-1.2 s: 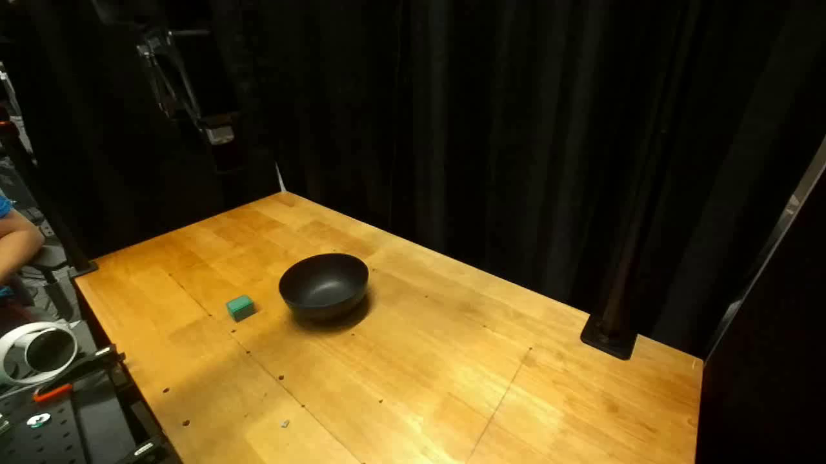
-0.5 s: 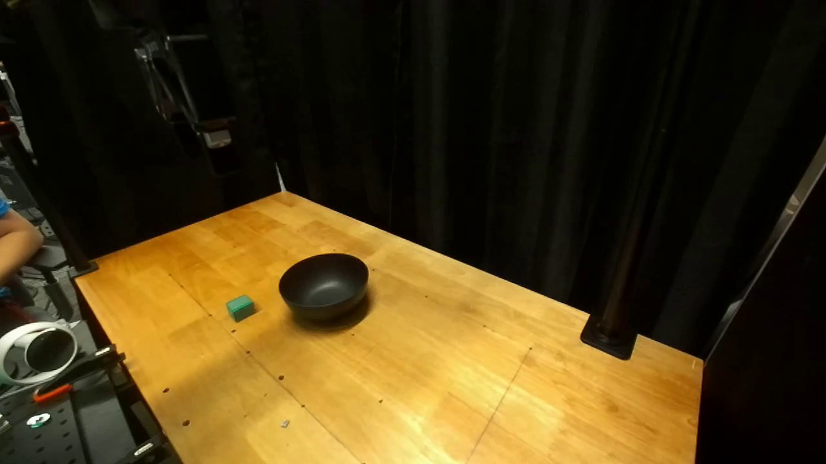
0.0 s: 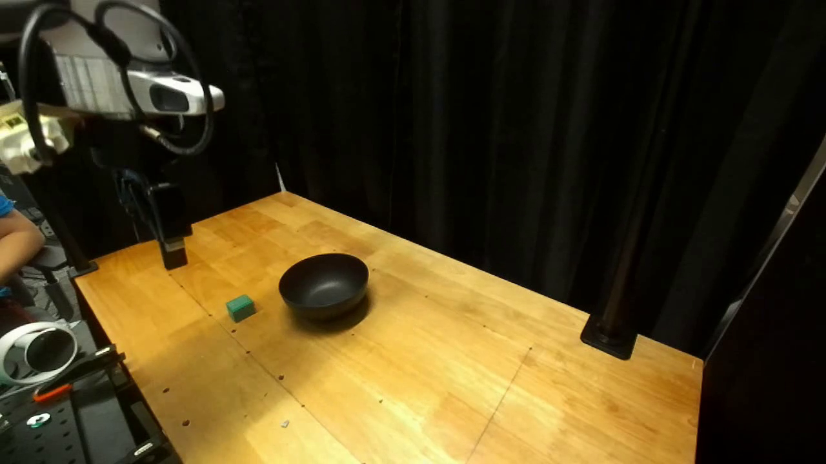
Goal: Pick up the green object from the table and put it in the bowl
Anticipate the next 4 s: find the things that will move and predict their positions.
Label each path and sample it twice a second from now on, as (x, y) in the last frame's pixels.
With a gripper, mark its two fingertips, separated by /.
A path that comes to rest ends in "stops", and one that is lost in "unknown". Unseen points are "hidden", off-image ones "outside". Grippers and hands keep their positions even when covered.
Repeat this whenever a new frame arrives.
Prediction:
green block: (240, 308) (240, 308) (240, 308) (240, 308) (240, 308) (249, 309) (268, 312) (283, 316) (283, 307)
black robot gripper: (176, 266)/(145, 237) (222, 264)/(194, 243) (230, 305)/(205, 282) (224, 326)/(202, 302) (237, 325)/(215, 302) (249, 325)/(234, 306) (265, 326)/(256, 311) (278, 329)/(269, 314) (276, 320)/(268, 304)

